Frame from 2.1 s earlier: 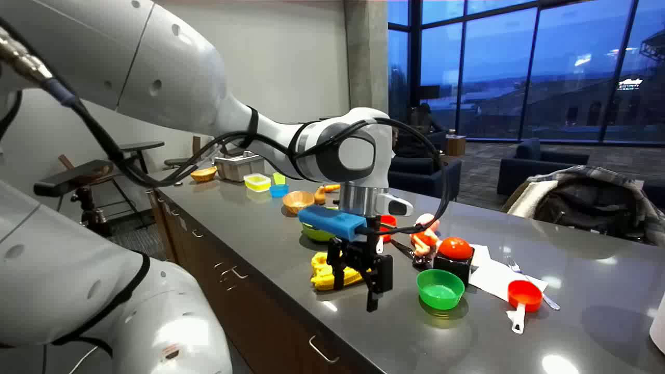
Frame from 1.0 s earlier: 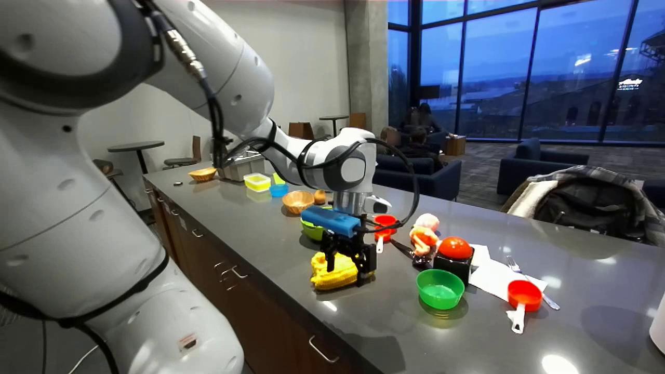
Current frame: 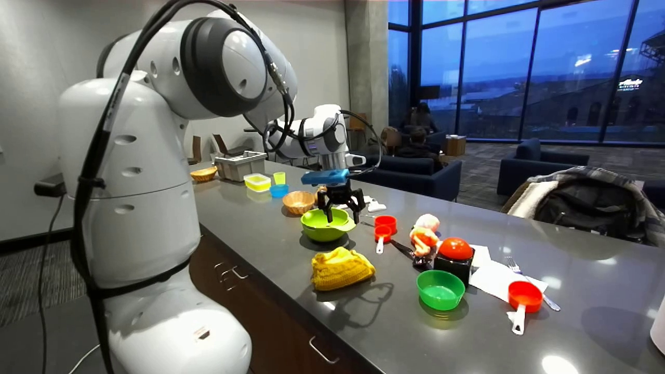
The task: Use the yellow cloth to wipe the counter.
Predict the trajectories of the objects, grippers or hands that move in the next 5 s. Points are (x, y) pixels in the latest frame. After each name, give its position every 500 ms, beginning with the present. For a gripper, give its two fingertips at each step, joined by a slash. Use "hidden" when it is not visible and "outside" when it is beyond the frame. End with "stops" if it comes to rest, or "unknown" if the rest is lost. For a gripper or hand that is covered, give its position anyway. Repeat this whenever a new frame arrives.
yellow knitted cloth: (341, 270) (341, 270) (341, 270) (341, 270) (343, 271) (347, 272) (355, 278) (369, 294) (374, 305) (356, 285) (338, 269)
gripper: (356, 223)/(332, 222) (356, 223)/(332, 222) (349, 249)/(334, 246) (340, 268)/(338, 267) (340, 267)/(339, 266) (345, 269)/(343, 268) (356, 275)/(354, 274) (372, 292)/(371, 291) (377, 301)/(376, 300) (354, 278)/(353, 278) (332, 259)/(331, 258)

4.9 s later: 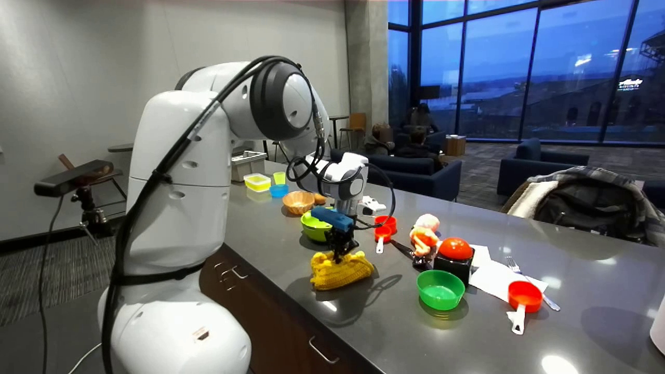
yellow knitted cloth: (341, 271) (329, 261) (339, 267) (350, 274) (353, 277) (355, 281) (355, 282) (345, 272) (341, 267) (340, 261) (335, 243)
gripper: (337, 263)/(336, 263) (325, 254)/(323, 254) (333, 259)/(332, 258) (353, 269)/(352, 268) (375, 289)/(374, 288) (372, 288)/(371, 287) (350, 271)/(349, 270) (334, 258)/(333, 257) (330, 254)/(328, 253) (329, 246)/(328, 246) (329, 228)/(328, 228)

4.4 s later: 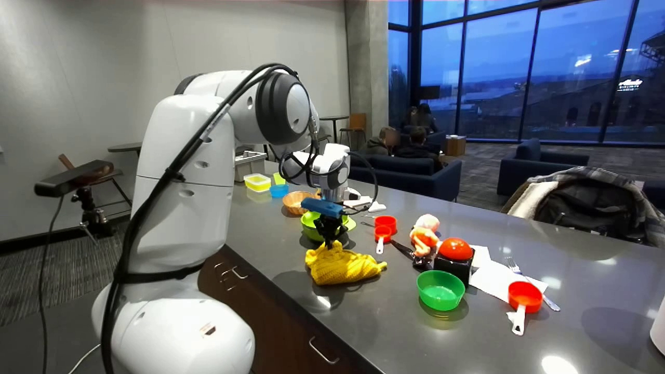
yellow knitted cloth: (341, 265) (336, 246) (332, 228) (330, 218) (339, 243) (348, 269) (352, 285) (353, 283) (344, 271) (324, 258) (314, 252)
gripper: (329, 248)/(328, 248) (329, 233)/(328, 233) (329, 202)/(327, 202) (333, 181)/(332, 181) (344, 207)/(342, 207) (349, 244)/(348, 244) (347, 270)/(345, 269) (350, 283)/(348, 282) (340, 269)/(339, 269) (319, 254)/(318, 254) (301, 249)/(300, 248)

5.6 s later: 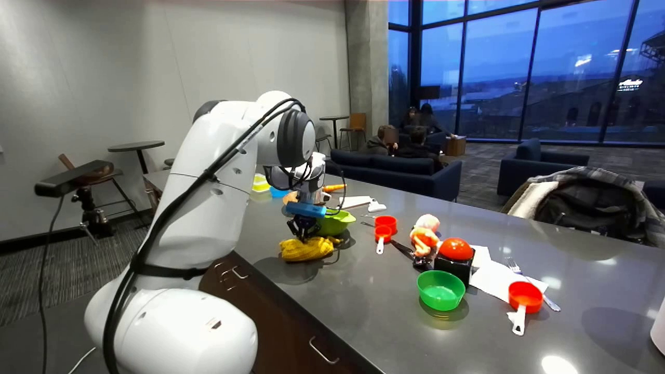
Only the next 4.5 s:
yellow knitted cloth: (308, 248) (314, 248) (321, 248) (329, 248) (331, 249) stops
gripper: (302, 246)/(301, 246) (308, 244)/(307, 244) (325, 244)/(323, 244) (340, 249)/(339, 248) (346, 252)/(344, 252) (346, 253)/(344, 252) (354, 250)/(341, 247) (369, 234)/(348, 229) (380, 223)/(359, 217) (388, 220)/(367, 213)

